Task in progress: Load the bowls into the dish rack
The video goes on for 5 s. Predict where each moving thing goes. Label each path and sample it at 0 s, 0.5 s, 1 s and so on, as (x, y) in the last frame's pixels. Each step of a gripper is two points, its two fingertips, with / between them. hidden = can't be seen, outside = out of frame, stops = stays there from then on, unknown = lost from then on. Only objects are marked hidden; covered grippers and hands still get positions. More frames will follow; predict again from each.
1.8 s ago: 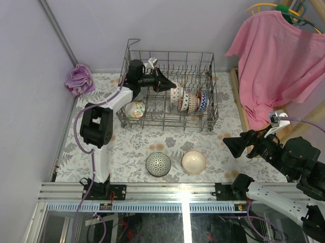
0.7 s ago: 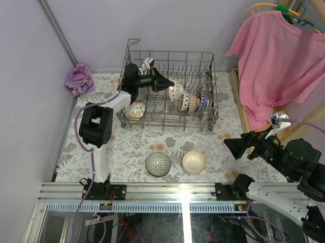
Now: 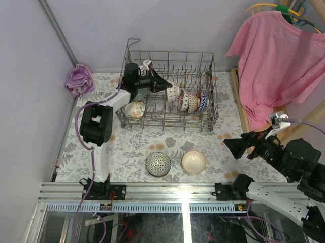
white bowl with red diamond pattern: (173, 91) (174, 91) (176, 91) (176, 93) (176, 96) (176, 100) stops
left gripper: (173, 85)/(171, 87) (174, 85)/(172, 87) (175, 85)/(173, 87) (175, 87)/(174, 88) (176, 90)/(174, 91) (177, 93)/(175, 95) (177, 96)/(175, 98) stops
right gripper: (223, 140)/(237, 159) (223, 141)/(237, 160) (223, 141)/(237, 160) (223, 141)/(237, 160) (223, 141)/(237, 160) (223, 141)/(236, 160) (223, 141)/(236, 160) (221, 141)/(233, 159) (217, 140)/(228, 157) (208, 138)/(220, 153) (203, 136)/(214, 150)

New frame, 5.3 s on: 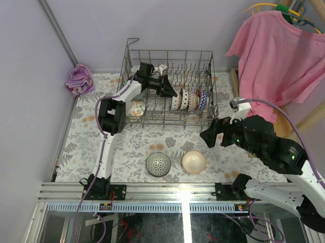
white bowl with red diamond pattern: (176, 101) (175, 101) (175, 101) (175, 101) (175, 101) (175, 101) (175, 101) (175, 101) (175, 101) (175, 106) (175, 111)
wire dish rack: (168, 89) (168, 90) (168, 90) (168, 90) (168, 90) (168, 90) (168, 90) (168, 90) (168, 90) (167, 94) (166, 99)
left gripper: (177, 96)/(175, 97) (179, 92)/(174, 97) (179, 79)/(173, 85) (175, 81)/(168, 86) (169, 109)/(163, 111) (167, 133)/(161, 136) (167, 106)/(162, 111) (155, 108)/(151, 111) (155, 109)/(151, 112) (157, 115)/(153, 118) (161, 122)/(156, 125)
right gripper: (200, 134)/(210, 148) (203, 135)/(215, 149) (207, 137)/(220, 152) (206, 139)/(219, 154) (201, 140)/(213, 153) (196, 140)/(207, 151) (186, 125)/(189, 132) (193, 111)/(194, 117) (191, 115)/(192, 121) (192, 121)/(193, 127) (193, 126)/(194, 131)

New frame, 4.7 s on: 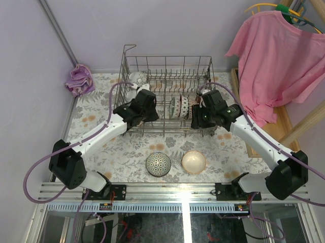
left gripper: (158, 118)/(154, 121) (164, 122)/(158, 125) (169, 116)/(163, 121) (169, 128)/(162, 134) (165, 140)/(158, 146) (158, 147)/(151, 153) (153, 150)/(147, 156) (152, 150)/(146, 156) stops
right gripper: (192, 124)/(193, 129) (194, 128)/(195, 133) (195, 125)/(200, 132) (195, 128)/(205, 136) (193, 140)/(202, 148) (191, 155)/(197, 162) (194, 163)/(198, 168) (199, 162)/(202, 165) (197, 161)/(201, 164) (198, 157)/(202, 160) (199, 154)/(202, 157)

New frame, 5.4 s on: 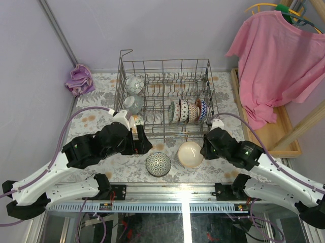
cream bowl with dark stripes: (190, 154) (184, 121) (175, 81) (175, 70) (177, 63) (183, 63) (189, 65) (194, 72) (199, 75) (202, 75) (202, 75)
left gripper: (153, 146)/(145, 154) (151, 146)/(143, 153) (150, 145)/(141, 153) (149, 145)/(140, 154) (148, 146)/(140, 154) (147, 149)/(138, 157) (146, 152)/(137, 159) (146, 154)/(135, 161) (145, 158)/(134, 165) stops
right gripper: (200, 151)/(203, 154) (195, 120)/(198, 122) (174, 82)/(177, 81) (172, 68)/(175, 67) (174, 58)/(176, 58) (183, 58)/(185, 57) (193, 63)/(195, 61) (195, 69)/(198, 67) (200, 71)/(202, 69) (203, 70)/(205, 69) (203, 70)/(205, 68)

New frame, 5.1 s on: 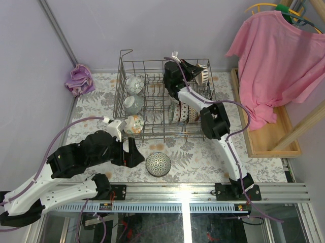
cream bowl with dark stripes: (202, 74) (201, 74) (201, 74) (200, 77) (199, 80) (198, 84) (199, 85) (200, 85) (202, 80) (203, 76) (202, 74)
left gripper: (145, 159)/(133, 167) (144, 159)/(131, 168) (142, 159)/(128, 168) (142, 159)/(128, 169) (142, 159)/(127, 169) (142, 159)/(128, 168) (143, 158)/(129, 167) (144, 157)/(131, 165) (146, 155)/(133, 163) (148, 154)/(136, 162) (151, 154)/(140, 160)
right gripper: (203, 70)/(205, 68) (202, 70)/(204, 68) (201, 70)/(203, 69) (200, 73)/(202, 71) (198, 76)/(201, 74) (198, 80)/(201, 77) (199, 81)/(203, 77) (200, 82)/(204, 76) (203, 79)/(208, 74) (204, 78)/(210, 74) (203, 80)/(208, 77)

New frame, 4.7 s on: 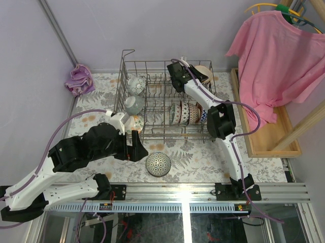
cream bowl with dark stripes: (202, 75) (203, 74) (202, 74) (202, 74) (202, 74) (201, 74) (199, 74) (196, 74) (194, 74) (193, 69) (193, 63)
left gripper: (148, 154)/(137, 161) (152, 153)/(142, 160) (153, 150)/(144, 157) (151, 148)/(143, 155) (152, 148)/(145, 155) (152, 147)/(145, 154) (151, 147)/(143, 154) (149, 148)/(140, 156) (148, 149)/(139, 157) (147, 150)/(138, 158) (146, 151)/(137, 159)
right gripper: (204, 81)/(209, 77) (203, 79)/(208, 77) (205, 72)/(211, 73) (198, 80)/(202, 82) (187, 79)/(193, 79) (185, 77)/(192, 77) (185, 78)/(190, 79) (182, 74)/(186, 75) (182, 72)/(184, 71) (181, 68)/(184, 66) (181, 61)/(183, 58)

